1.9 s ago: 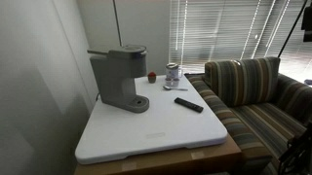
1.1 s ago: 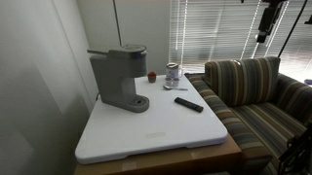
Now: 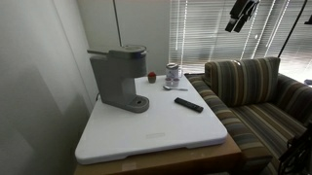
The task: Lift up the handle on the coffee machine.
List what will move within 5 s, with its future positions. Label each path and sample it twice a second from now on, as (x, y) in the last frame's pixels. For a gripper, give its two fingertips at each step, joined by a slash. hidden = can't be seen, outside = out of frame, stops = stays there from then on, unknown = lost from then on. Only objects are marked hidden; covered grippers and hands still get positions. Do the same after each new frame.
gripper: (236, 32)/(229, 32) (216, 36)/(210, 35) (187, 42)/(178, 39) (182, 44)/(172, 41) (172, 54)/(164, 52) (160, 57)/(158, 57) (155, 60)/(155, 60) (152, 56)/(152, 56) (149, 59)/(149, 59) stops

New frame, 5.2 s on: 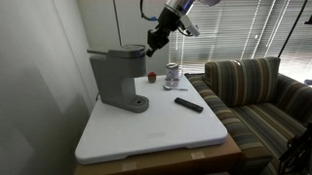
grey coffee machine lid with handle: (128, 51) (127, 49) (127, 46) (126, 46) (126, 45) (126, 44) (125, 44) (125, 44) (125, 42) stops
gripper: (149, 57)/(148, 57) (145, 51)/(145, 51) (144, 49)/(144, 49) (143, 44)/(143, 44) (143, 42)/(143, 42) (143, 42)/(143, 42) (143, 40)/(143, 40) (143, 40)/(143, 40) (141, 38)/(141, 38) (139, 33)/(139, 33) (137, 31)/(137, 31)

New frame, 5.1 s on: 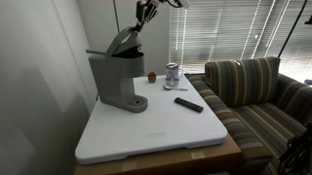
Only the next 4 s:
gripper: (137, 31)/(137, 31) (135, 29)/(135, 29) (132, 26)/(132, 26) (131, 19)/(130, 19) (127, 16)/(126, 16) (127, 15)/(127, 15) (128, 12)/(125, 12) (133, 0)/outside (137, 1)/outside

